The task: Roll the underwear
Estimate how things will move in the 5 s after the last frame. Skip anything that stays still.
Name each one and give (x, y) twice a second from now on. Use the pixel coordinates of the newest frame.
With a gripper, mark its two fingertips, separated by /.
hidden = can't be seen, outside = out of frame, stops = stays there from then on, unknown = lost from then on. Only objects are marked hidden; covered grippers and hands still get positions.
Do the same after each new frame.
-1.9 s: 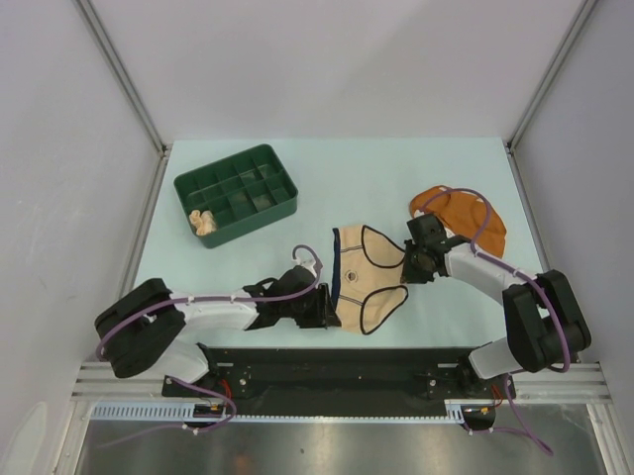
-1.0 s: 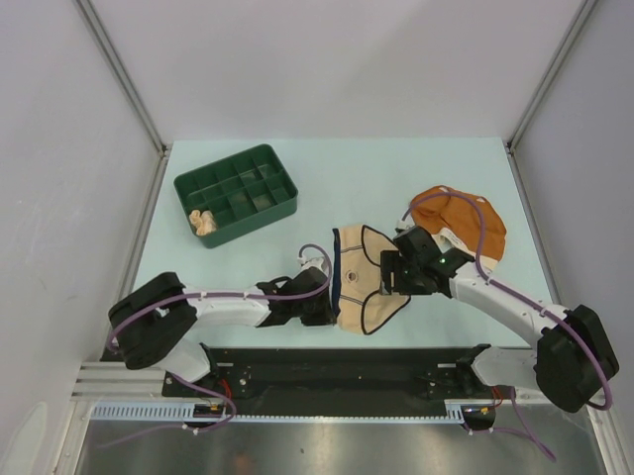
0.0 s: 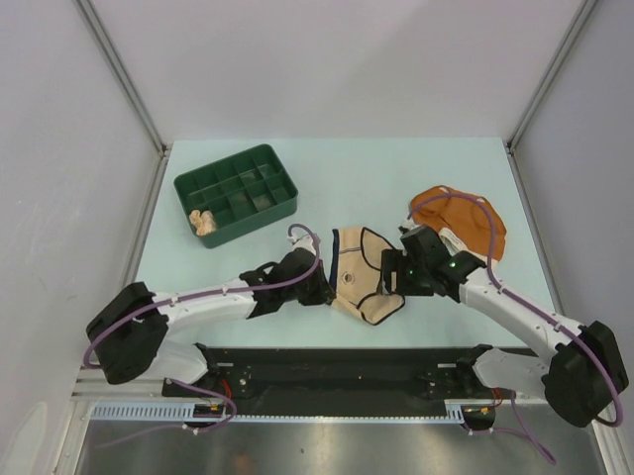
beige underwear with navy trim: (366, 275) (366, 272) (367, 270) (367, 267) (368, 262) (368, 256) (364, 248) (364, 237) (365, 234) stops
robot's left gripper: (334, 294)/(334, 294) (337, 274)/(337, 274) (336, 275)/(336, 275) (336, 259)/(336, 259) (332, 238)/(332, 238) (329, 235)/(329, 235) (329, 236)/(329, 236) (330, 239)/(330, 239) (330, 244)/(330, 244) (341, 228)/(341, 228) (352, 232)/(352, 232)
robot's right gripper: (378, 291)/(404, 291) (359, 287)/(383, 279) (353, 291)/(369, 283) (364, 275)/(364, 275) (360, 248)/(360, 248) (361, 235)/(361, 235) (360, 226)/(360, 226) (363, 215)/(363, 215) (368, 215)/(368, 215) (372, 211)/(372, 211) (365, 210)/(385, 208)

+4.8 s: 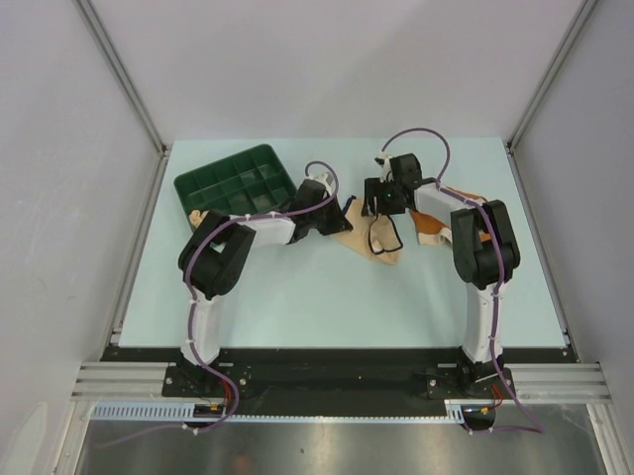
beige underwear with navy trim: (369, 231) (369, 231) (369, 231) (369, 231) (369, 231) (359, 248) (350, 267) stops
robot's left gripper: (351, 227)/(351, 227) (352, 233)/(352, 233) (351, 234)/(351, 234) (350, 234)/(350, 234) (349, 234)/(349, 234) (348, 233)/(348, 233) (337, 238)/(337, 238) (322, 230)/(322, 230) (341, 279)/(341, 279) (343, 286)/(350, 286) (345, 293)/(353, 294)
robot's right gripper: (364, 213)/(382, 212) (342, 230)/(361, 224) (351, 264)/(371, 260) (388, 253)/(411, 253) (393, 252)/(409, 253) (396, 253)/(396, 253) (343, 300)/(352, 299) (347, 261)/(366, 263) (365, 250)/(381, 251) (363, 246)/(374, 246) (365, 243)/(372, 243)

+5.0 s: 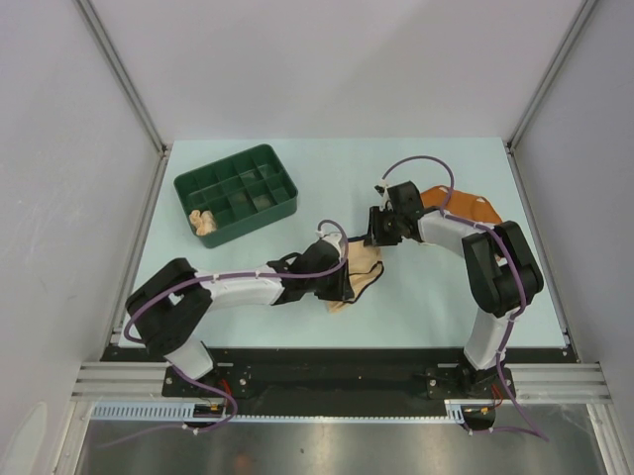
beige underwear with navy trim: (353, 270) (354, 269) (355, 268) (356, 268) (356, 269) (352, 272) (341, 282) (315, 291) (302, 295) (305, 296) (308, 295)
robot's left gripper: (345, 293)/(353, 294) (352, 293)/(352, 293) (359, 295)/(359, 295) (355, 294)/(370, 299) (332, 275)/(355, 279) (317, 261)/(335, 260) (314, 238)/(332, 237) (281, 242)/(305, 240) (248, 284)/(272, 278) (252, 290)/(264, 286) (272, 272)/(281, 269)
robot's right gripper: (365, 243)/(372, 243) (368, 243)/(368, 243) (373, 237)/(373, 237) (373, 237)/(380, 237) (373, 234)/(390, 235) (379, 248)/(387, 249) (383, 267)/(383, 267) (336, 306)/(336, 306) (303, 315)/(317, 315) (328, 286)/(346, 285) (325, 307)/(338, 295)

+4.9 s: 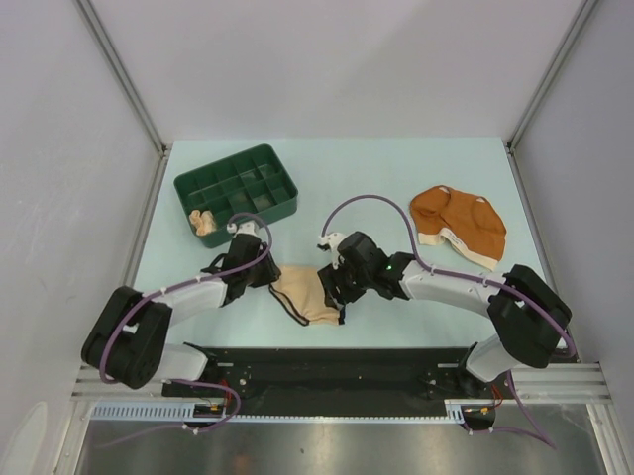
robot's left gripper: (270, 274)/(278, 272) (274, 267)/(283, 265) (271, 264)/(281, 262) (263, 261)/(276, 258) (260, 259)/(273, 255) (271, 261)/(285, 259) (299, 267)/(317, 269) (310, 280)/(329, 286) (318, 291)/(325, 293) stops
robot's right gripper: (326, 303)/(340, 292) (323, 328)/(333, 311) (325, 330)/(333, 316) (326, 320)/(326, 320) (330, 332)/(330, 332) (337, 309)/(337, 309) (342, 298)/(342, 298) (341, 297)/(341, 297) (341, 293)/(341, 293) (335, 284)/(352, 279) (340, 284)/(356, 280)

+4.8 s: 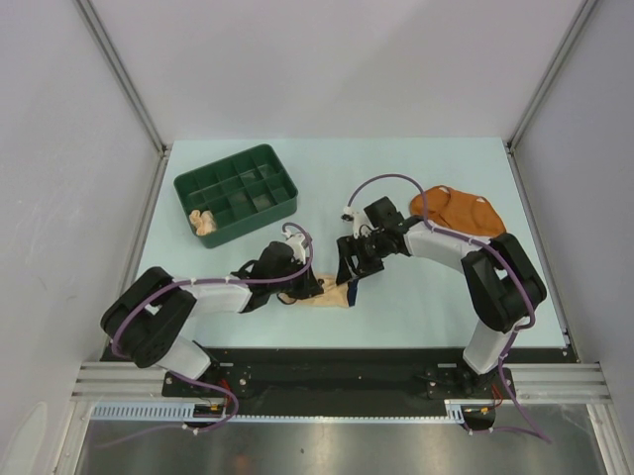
robot's left gripper: (322, 289)/(322, 289) (323, 287)/(323, 287) (323, 286)/(323, 286) (309, 274)/(329, 275) (321, 286)/(340, 288) (320, 285)/(339, 287) (320, 285)/(339, 287) (315, 279)/(336, 283) (318, 279)/(338, 284) (301, 267)/(326, 274) (286, 275)/(312, 274)
robot's right gripper: (338, 282)/(354, 278) (347, 284)/(353, 283) (352, 281)/(352, 281) (353, 280)/(353, 280) (353, 280)/(353, 280) (346, 279)/(361, 274) (344, 275)/(355, 269) (350, 284)/(350, 284) (336, 313)/(336, 313) (331, 311)/(344, 311) (323, 308)/(342, 307)

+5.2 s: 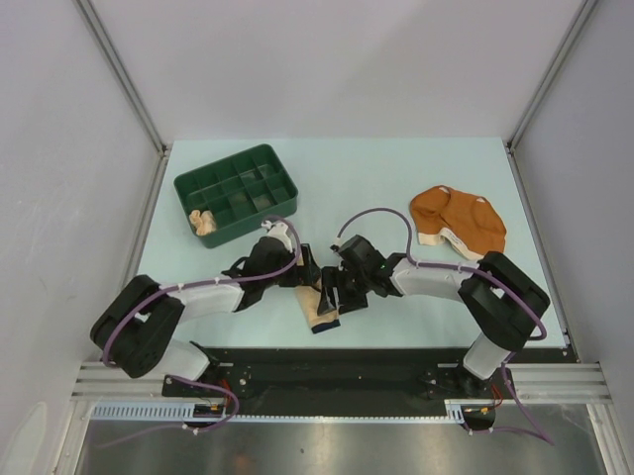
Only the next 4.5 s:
robot's left gripper: (296, 272)/(321, 271) (312, 264)/(335, 264) (290, 257)/(317, 257) (285, 309)/(306, 305) (297, 316)/(310, 312) (308, 320)/(308, 320) (311, 314)/(311, 314) (309, 319)/(309, 319) (310, 320)/(310, 320) (293, 316)/(307, 304)
robot's right gripper: (319, 313)/(338, 312) (316, 316)/(336, 315) (317, 315)/(335, 314) (321, 310)/(332, 310) (327, 309)/(329, 309) (326, 309)/(329, 309) (310, 318)/(329, 301) (306, 343)/(320, 319) (314, 328)/(318, 322) (315, 327)/(315, 327)

